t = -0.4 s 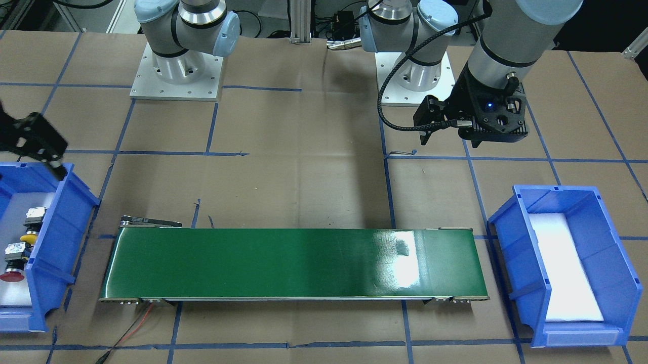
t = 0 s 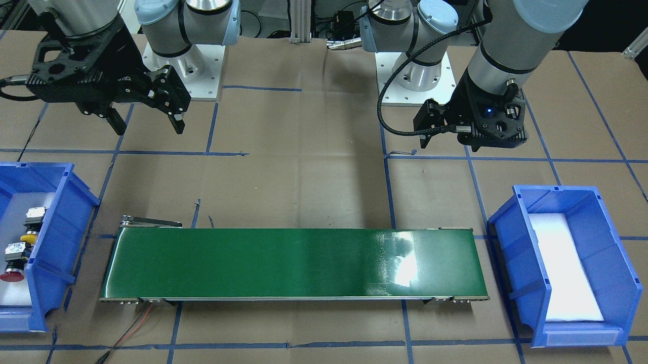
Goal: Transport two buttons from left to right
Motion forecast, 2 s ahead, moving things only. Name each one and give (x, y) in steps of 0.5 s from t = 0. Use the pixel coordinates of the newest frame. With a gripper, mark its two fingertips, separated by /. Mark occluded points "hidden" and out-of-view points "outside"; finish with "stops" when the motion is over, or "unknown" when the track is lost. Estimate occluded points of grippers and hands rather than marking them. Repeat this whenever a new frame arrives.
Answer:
robot's right gripper: (180, 131)/(127, 133) (195, 130)/(145, 129) (190, 132)/(139, 130) stops

